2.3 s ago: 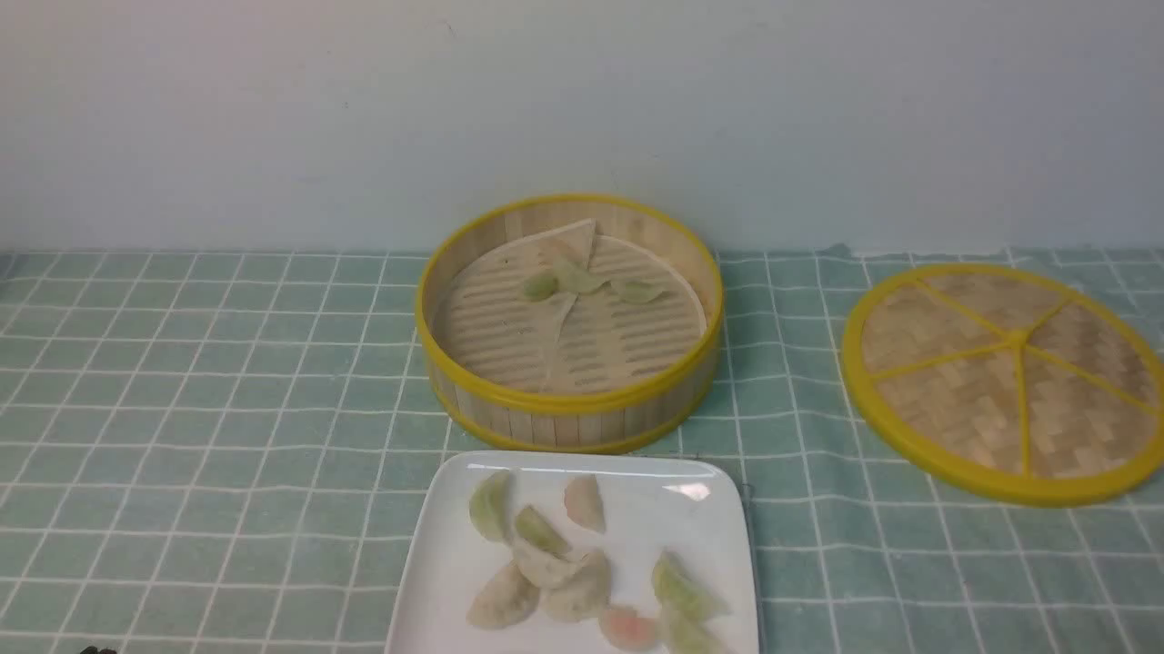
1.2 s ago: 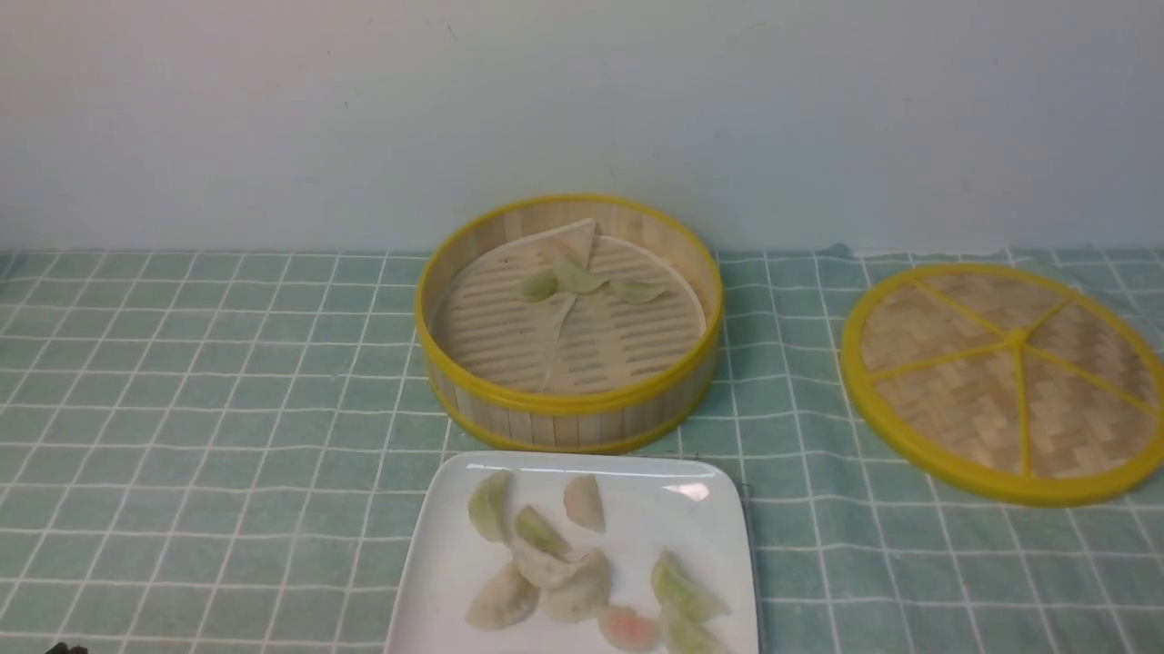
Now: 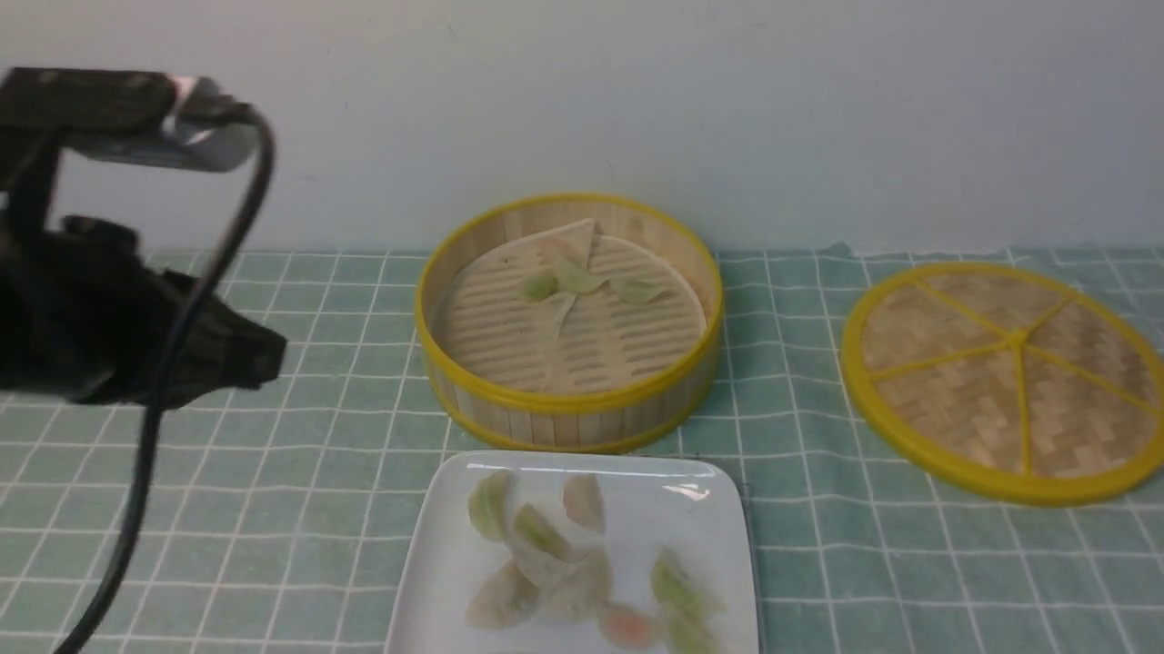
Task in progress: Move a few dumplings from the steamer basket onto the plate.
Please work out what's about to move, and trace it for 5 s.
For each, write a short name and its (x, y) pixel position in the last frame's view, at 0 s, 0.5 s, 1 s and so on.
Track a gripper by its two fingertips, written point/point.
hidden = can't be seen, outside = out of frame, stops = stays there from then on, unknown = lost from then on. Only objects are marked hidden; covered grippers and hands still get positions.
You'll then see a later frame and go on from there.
green dumpling: (540, 285) (540, 285) (540, 285) (540, 285) hidden hidden hidden (531, 625) stops
robot's left gripper: (268, 354)/(268, 354) (452, 282)/(452, 282) (511, 256)/(532, 270) (520, 279)/(538, 292) (497, 184)/(509, 190) (445, 517)/(460, 525) (507, 597)/(547, 629) (448, 494)/(457, 499) (126, 493)/(127, 493) outside outside
robot's right gripper: outside (1076, 421)/(1076, 421) (1075, 418)/(1075, 418) (1075, 417)/(1075, 417) (1062, 427)/(1062, 427) (1053, 432)/(1053, 432) (1034, 417)/(1034, 417) (864, 275)/(864, 275) (698, 220)/(704, 216) (616, 276)/(647, 248) (636, 283)/(650, 274)

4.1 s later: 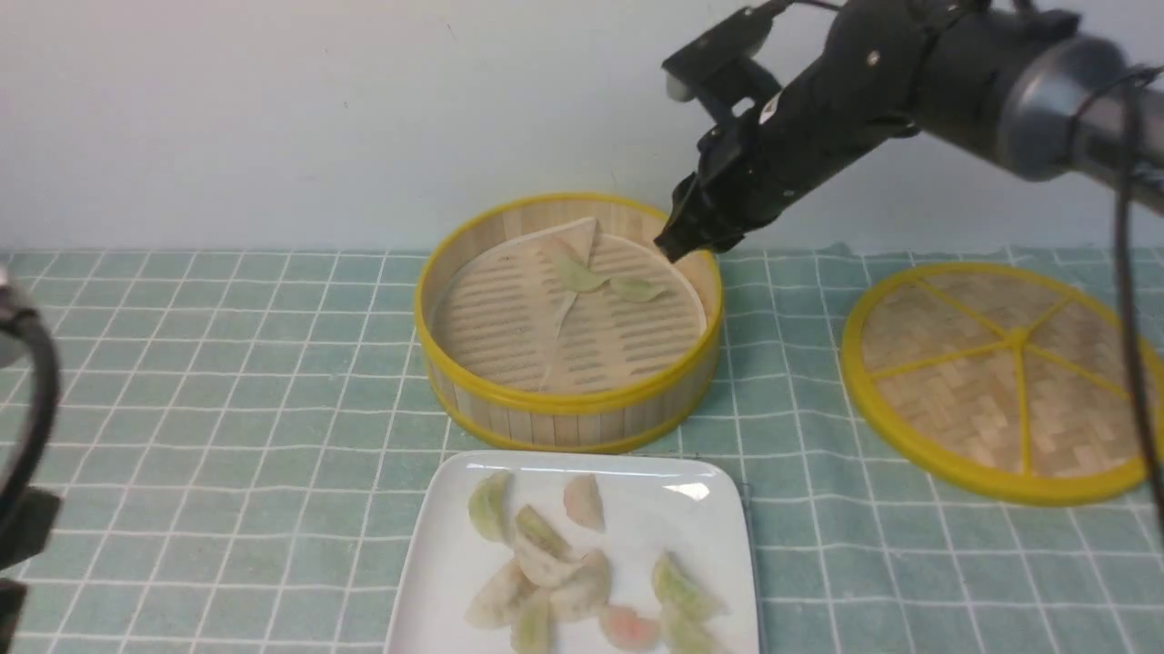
green dumpling: (637, 289) hidden hidden hidden (635, 572) stops
robot's left gripper: (31, 513)/(32, 513) outside outside outside outside outside outside outside outside outside outside
robot's right gripper: (674, 236)/(688, 225) (613, 296)/(643, 269) (639, 240)/(654, 232) (665, 442)/(681, 431) (602, 567)/(641, 535) (731, 359)/(736, 356) outside outside stops

